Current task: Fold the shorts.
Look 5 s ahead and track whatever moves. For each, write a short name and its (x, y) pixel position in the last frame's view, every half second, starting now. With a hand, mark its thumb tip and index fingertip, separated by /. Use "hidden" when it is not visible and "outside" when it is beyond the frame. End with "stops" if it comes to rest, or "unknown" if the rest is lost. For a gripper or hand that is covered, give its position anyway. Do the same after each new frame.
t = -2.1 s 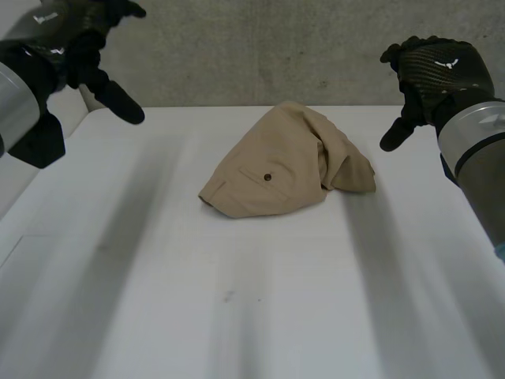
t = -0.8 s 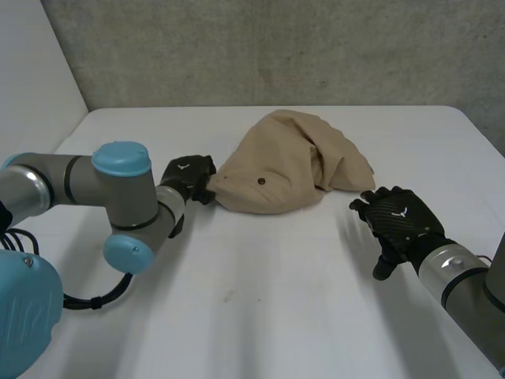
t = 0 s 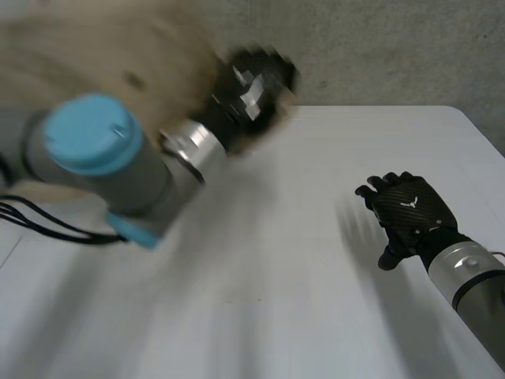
khaki shorts: (114, 91) (254, 222) (254, 222) (268, 129) (282, 36) (272, 164) (271, 256) (272, 285) stops
left black-gloved robot hand: (278, 107)/(293, 77) (298, 299)/(361, 230) (161, 193)/(181, 133) outside outside (162, 261)/(174, 239) (168, 274)/(198, 230) (204, 257)/(244, 208) (245, 225)/(281, 190) (232, 230)/(265, 198) (212, 220)/(235, 196)
right black-gloved robot hand: (384, 265)/(357, 192) (408, 246)/(387, 171) (340, 223)/(321, 162) outside outside (335, 253)/(320, 234) (353, 309)/(334, 290) (362, 343)/(341, 325) (359, 341)/(337, 321) stops

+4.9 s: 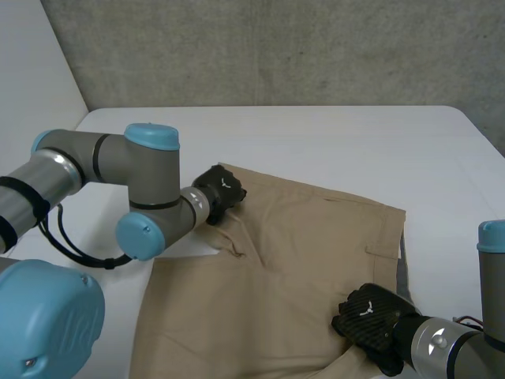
khaki shorts: (271, 286) (268, 286) (266, 284) (265, 270) (267, 270) (284, 261) (290, 234) (292, 235) (293, 229) (301, 206) (296, 222)
left black-gloved robot hand: (219, 220)/(243, 196) (186, 228)/(206, 202) (166, 252)/(184, 221) (152, 270)/(170, 215) (166, 347)/(182, 312) (185, 241)/(205, 212) (229, 174)/(241, 150) (207, 221)/(232, 181) (213, 199)/(228, 172) (218, 156)/(228, 135) (204, 189)/(218, 162)
right black-gloved robot hand: (357, 343)/(335, 324) (357, 340)/(335, 321) (358, 325)/(337, 304) (363, 293)/(347, 265) (372, 292)/(355, 265) (395, 295)/(375, 266) (376, 208)/(360, 183) (374, 211)/(354, 185) (374, 204)/(355, 178) (371, 188)/(353, 162) (369, 217)/(350, 192)

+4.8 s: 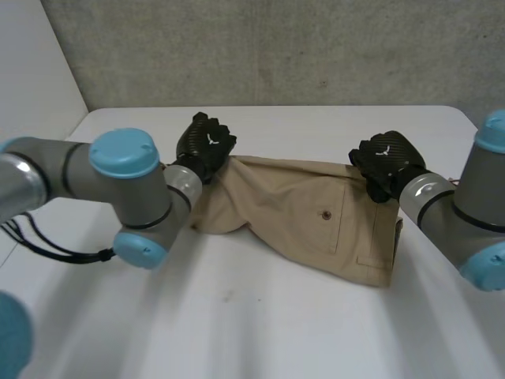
khaki shorts: (303, 211) (285, 238) (278, 249) (277, 244) (261, 255) (252, 283) (252, 295) (246, 151) (254, 77) (261, 184) (264, 272)
left black-gloved robot hand: (221, 164)/(232, 147) (178, 227)/(198, 185) (167, 249)/(189, 199) (170, 222)/(185, 185) (153, 236)/(166, 204) (148, 276)/(165, 237) (157, 291)/(175, 254) (130, 81)/(136, 54) (113, 56)/(114, 13) (130, 232)/(138, 196) (144, 359)/(159, 332)
right black-gloved robot hand: (370, 186)/(353, 160) (368, 265)/(345, 240) (365, 296)/(339, 268) (375, 272)/(352, 244) (393, 233)/(372, 204) (383, 246)/(360, 217) (374, 265)/(348, 237) (375, 88)/(359, 54) (370, 50)/(359, 11) (367, 211)/(349, 185) (365, 332)/(342, 314)

